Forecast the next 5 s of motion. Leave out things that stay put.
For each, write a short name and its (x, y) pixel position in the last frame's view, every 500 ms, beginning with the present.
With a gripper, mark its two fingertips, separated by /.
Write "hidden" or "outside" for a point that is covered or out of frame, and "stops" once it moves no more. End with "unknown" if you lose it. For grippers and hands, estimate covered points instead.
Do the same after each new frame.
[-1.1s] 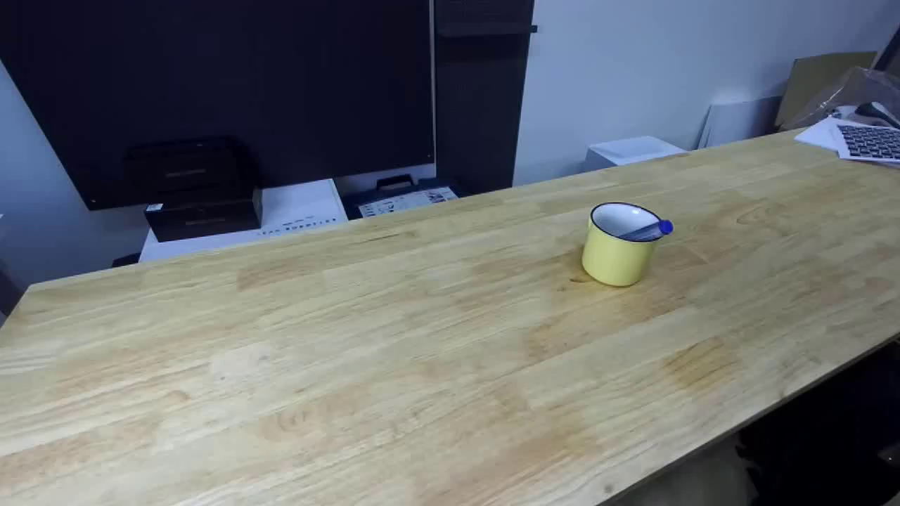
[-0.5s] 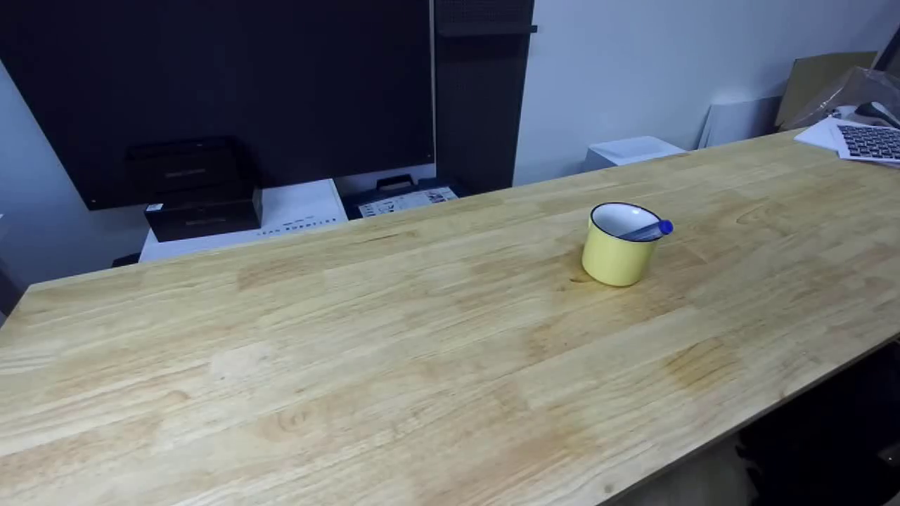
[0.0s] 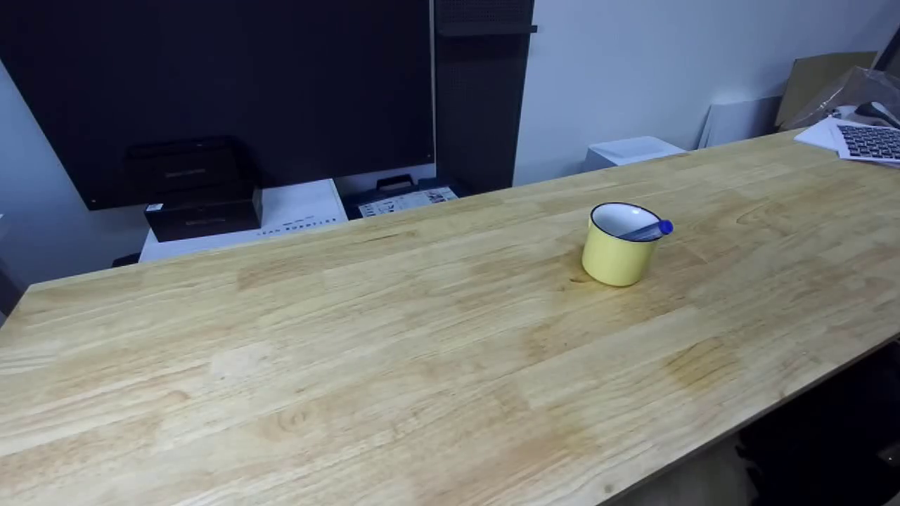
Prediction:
grey marker with blue cap: (633, 236) (633, 236) (633, 236) (633, 236) (633, 236) (633, 236) (633, 236) (636, 236) (634, 235) (636, 205) (639, 161)
gripper: outside outside (769, 90)/(721, 105) (707, 141)/(662, 157) (715, 165)/(674, 186) (713, 201)/(677, 226) (692, 224)/(665, 246) (666, 220)/(657, 229) (661, 217)/(654, 224) (653, 187)/(646, 193) (670, 113)/(662, 119)

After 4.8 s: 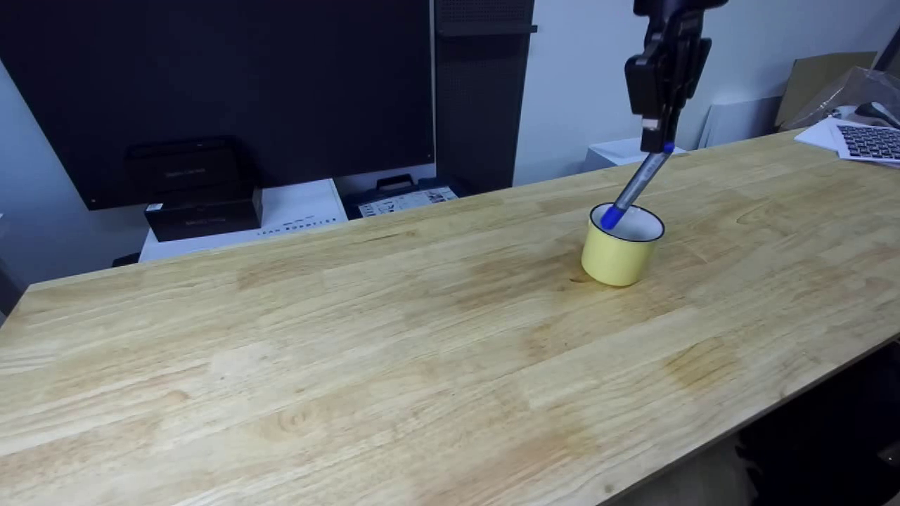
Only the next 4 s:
grey marker with blue cap: (637, 187) (637, 125) (572, 111) (581, 180) (578, 238) (579, 280) (584, 290) (582, 298) (581, 305)
gripper: (660, 145)/(651, 151) (669, 72)/(660, 77) (596, 71)/(586, 78) (603, 158)/(594, 167) (602, 240)/(595, 251) (610, 268)/(603, 280) (625, 285)/(618, 295) (635, 271)/(616, 295) (666, 259)/(626, 295)

